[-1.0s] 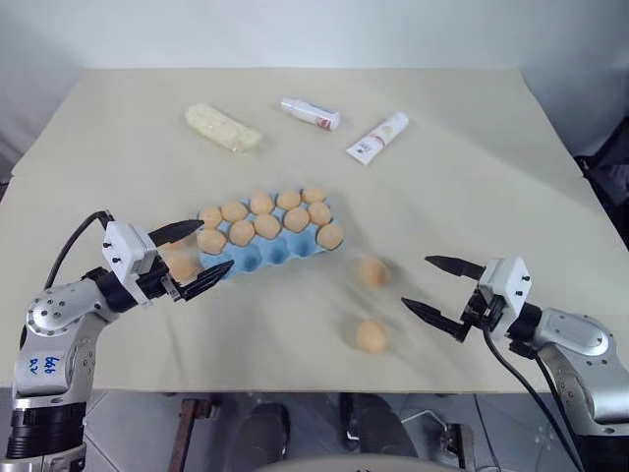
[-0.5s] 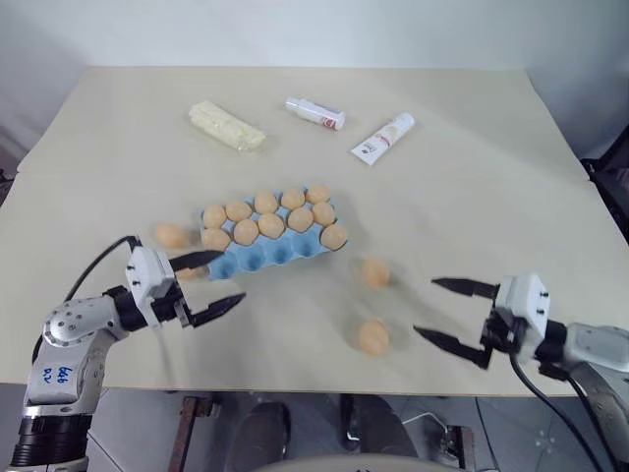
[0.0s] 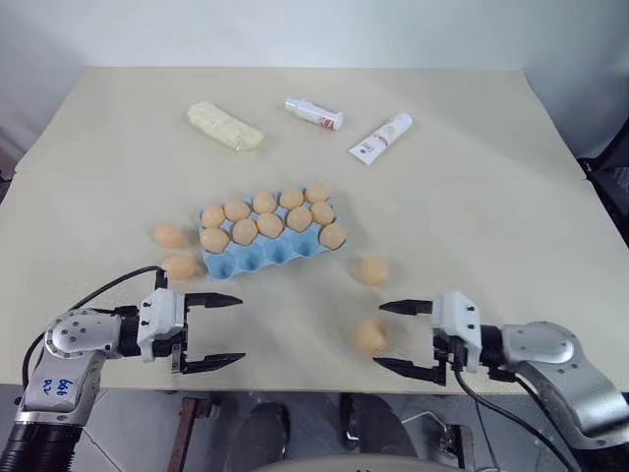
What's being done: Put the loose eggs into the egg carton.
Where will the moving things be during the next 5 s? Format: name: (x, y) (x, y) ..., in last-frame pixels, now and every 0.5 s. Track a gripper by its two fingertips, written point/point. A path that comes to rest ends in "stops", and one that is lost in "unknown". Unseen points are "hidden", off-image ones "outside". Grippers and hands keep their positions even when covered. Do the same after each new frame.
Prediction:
brown egg: (371, 336) (369, 330) (311, 236) (303, 236) (302, 241) (298, 241) (298, 241) (292, 241) (297, 240) stops
brown egg: (372, 271) (372, 271) (368, 270) (370, 271) (371, 271) (367, 270) (368, 269) (317, 249) (270, 242) (272, 250) (273, 249)
brown egg: (179, 266) (179, 266) (173, 269) (174, 269) (177, 267) (173, 270) (171, 270) (166, 272) (169, 272) (171, 270) (173, 268)
brown egg: (169, 235) (169, 235) (163, 238) (163, 238) (166, 237) (161, 239) (161, 239) (155, 242) (158, 241) (159, 239) (163, 238)
left gripper: (244, 302)/(247, 354) (223, 302)/(234, 352) (189, 294)/(217, 327) (195, 281)/(224, 315) (204, 266)/(232, 302) (209, 259)/(235, 295) (205, 265)/(235, 301) (182, 276)/(215, 306) (170, 280)/(207, 306) (167, 274)/(205, 301) (112, 298)/(157, 314)
right gripper: (378, 307)/(372, 359) (357, 315)/(354, 345) (306, 221)/(296, 250) (361, 235)/(344, 268) (440, 257)/(415, 296) (414, 253)/(390, 287) (364, 255)/(349, 283) (314, 233)/(300, 262) (279, 224)/(268, 259) (361, 251)/(349, 298) (378, 248)/(368, 300)

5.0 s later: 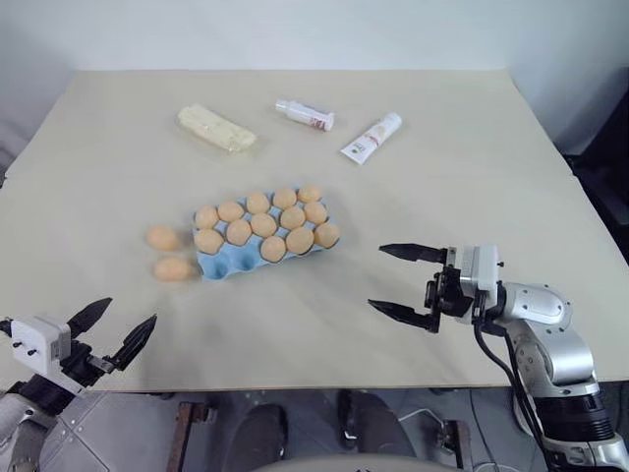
brown egg: (173, 268) (174, 267) (174, 269) (188, 270) (237, 258) (243, 257) (248, 257) (243, 259) stops
brown egg: (163, 238) (163, 237) (166, 236) (169, 234) (164, 236) (160, 239) (166, 236) (158, 238) (153, 241) (193, 235) (208, 263)
left gripper: (112, 298)/(157, 314) (145, 248)/(187, 262) (165, 255)/(194, 262) (187, 252)/(210, 266) (232, 231)/(259, 261) (144, 256)/(182, 282) (85, 277)/(133, 287) (140, 213)/(181, 222) (145, 230)/(179, 234) (202, 218)/(221, 237) (204, 236)/(230, 267)
right gripper: (378, 248)/(368, 300) (371, 239)/(360, 291) (369, 238)/(355, 289) (371, 239)/(354, 289) (376, 240)/(357, 290) (370, 237)/(355, 288) (358, 235)/(346, 287) (357, 233)/(344, 286) (359, 230)/(342, 282) (359, 232)/(342, 283) (361, 235)/(343, 285)

